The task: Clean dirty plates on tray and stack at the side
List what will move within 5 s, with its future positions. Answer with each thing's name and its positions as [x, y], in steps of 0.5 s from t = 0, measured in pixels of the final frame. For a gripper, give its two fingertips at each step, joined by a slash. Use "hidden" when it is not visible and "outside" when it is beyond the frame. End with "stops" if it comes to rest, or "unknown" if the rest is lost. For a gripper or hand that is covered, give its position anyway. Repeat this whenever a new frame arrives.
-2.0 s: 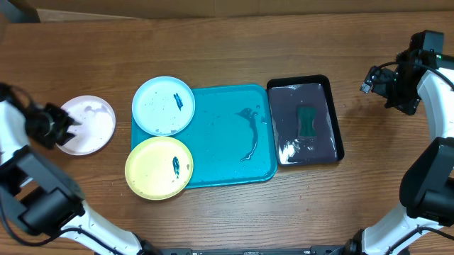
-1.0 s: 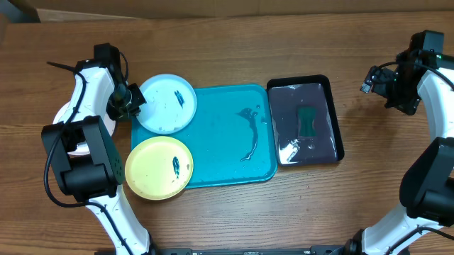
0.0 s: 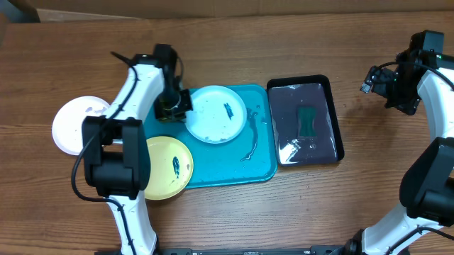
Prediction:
light blue plate: [216, 114] [226, 119] [233, 123] stops
green sponge: [306, 122] [306, 122] [306, 122] [306, 122] [306, 122] [306, 122] [306, 122] [307, 124] [307, 126] [300, 118] [294, 111]
robot's left gripper: [183, 120]/[183, 120] [203, 126]/[203, 126] [200, 119]/[205, 118] [191, 110]/[202, 109] [195, 120]/[205, 119] [201, 126]/[208, 125] [202, 126]/[209, 125] [202, 126]/[209, 125] [202, 126]/[209, 125] [206, 126]/[206, 125] [206, 126]/[206, 126]
robot's right gripper: [362, 89]/[394, 104] [362, 89]/[394, 104] [362, 89]/[394, 104] [362, 89]/[394, 104] [362, 89]/[393, 104] [338, 97]/[354, 108] [298, 111]/[323, 112] [302, 126]/[315, 126] [305, 127]/[308, 127] [308, 117]/[308, 117] [303, 128]/[304, 128]

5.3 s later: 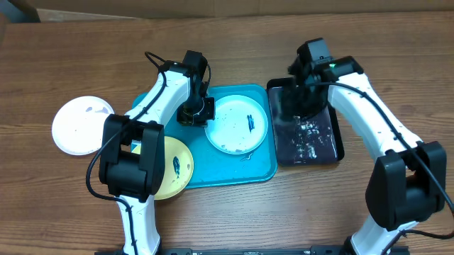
green sponge: [289, 106] hidden hidden hidden [248, 105] [266, 110] [288, 118] [300, 122] stops
robot's right gripper: [286, 111]/[286, 111] [247, 114]/[247, 114] [254, 123]/[254, 123] [244, 127]/[245, 127] [238, 112]/[238, 112] [297, 115]/[297, 115] [294, 127]/[311, 128] [319, 97]/[351, 104] [340, 93]/[371, 104] [340, 88]/[371, 98] [340, 87]/[371, 97]

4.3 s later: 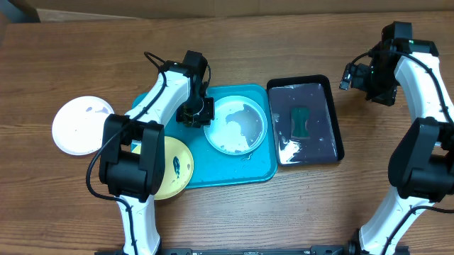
light blue plate: [236, 125] [236, 125] [236, 125] [236, 125] [236, 125] [236, 125] [236, 125] [236, 125] [238, 125] [239, 126] [237, 104]
robot's left gripper: [201, 126]/[208, 125] [200, 126]/[209, 125] [201, 126]/[209, 125] [200, 126]/[209, 125] [201, 126]/[209, 125] [201, 126]/[209, 125] [202, 126]/[208, 125] [201, 126]/[208, 125] [206, 125]/[210, 125] [208, 128]/[209, 128] [205, 103]/[205, 103]

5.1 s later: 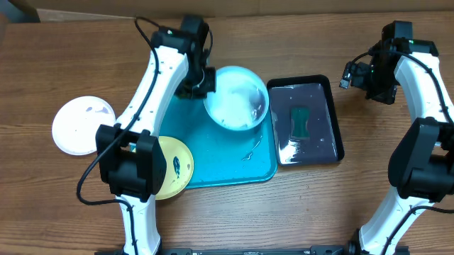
light blue plate: [236, 98] [268, 85] [302, 86] [305, 92] [273, 93] [192, 91] [100, 100] [74, 120] [78, 122] [82, 124] [83, 125]
robot's left gripper: [205, 96]/[205, 96] [235, 80]/[235, 80] [270, 86]/[270, 86] [293, 89]/[293, 89] [253, 86]/[253, 86] [154, 87]/[154, 87] [50, 125]/[50, 125] [50, 143]/[51, 142] [69, 147]/[77, 134] [100, 153]/[116, 142] [123, 180]/[133, 172]

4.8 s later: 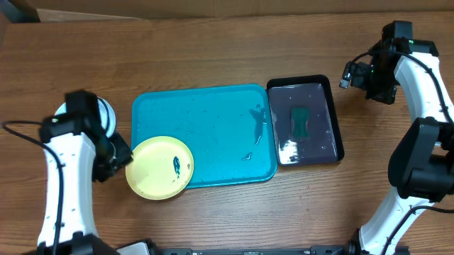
yellow plate: [159, 168] [161, 167] [165, 164] [165, 164] [168, 162] [187, 150] [200, 142] stops
robot's left gripper: [115, 174]/[128, 165] [128, 187]/[137, 180] [136, 185]/[136, 185] [133, 185]/[142, 178] [137, 189]/[141, 186] [152, 168]/[152, 167] [174, 163]/[185, 157] [163, 142]/[180, 137] [164, 145]/[181, 140] [165, 149]/[182, 144] [164, 148]/[182, 144]
robot's right gripper: [340, 86]/[371, 97] [340, 86]/[371, 97] [340, 86]/[371, 97] [340, 86]/[371, 97] [340, 86]/[371, 97] [340, 86]/[371, 97] [340, 86]/[371, 97] [337, 80]/[367, 92] [311, 106]/[330, 113] [286, 123]/[307, 123] [299, 126]/[300, 126]

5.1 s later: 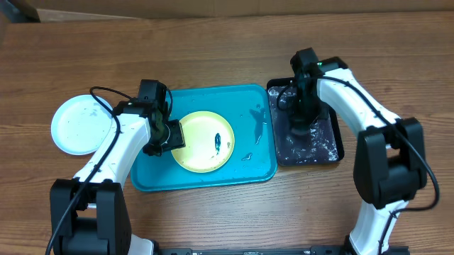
yellow plate: [202, 142] [202, 142] [205, 137] [212, 136] [213, 135] [214, 135] [213, 136] [208, 135] [189, 124] [170, 113] [82, 118]
green sponge: [299, 125] [301, 120] [302, 120] [299, 107] [251, 121] [235, 136] [232, 141] [230, 143] [270, 132] [311, 121] [311, 128]
robot's left gripper: [164, 148]/[181, 143] [166, 140]/[175, 138] [176, 146]/[176, 146] [183, 145]/[184, 144] [184, 144]/[184, 144] [184, 144]/[185, 144] [184, 144]/[184, 144] [183, 145]/[184, 145] [184, 145]/[184, 145] [136, 128]/[136, 128] [63, 146]/[63, 145]
robot's right gripper: [300, 122]/[300, 122] [302, 122]/[302, 122] [303, 122]/[304, 122] [302, 107]/[303, 107] [242, 114]/[243, 114] [237, 129]/[237, 129] [233, 135]/[233, 135] [211, 149]/[211, 149] [248, 113]/[248, 113] [311, 119]/[311, 119] [309, 126]/[312, 126]

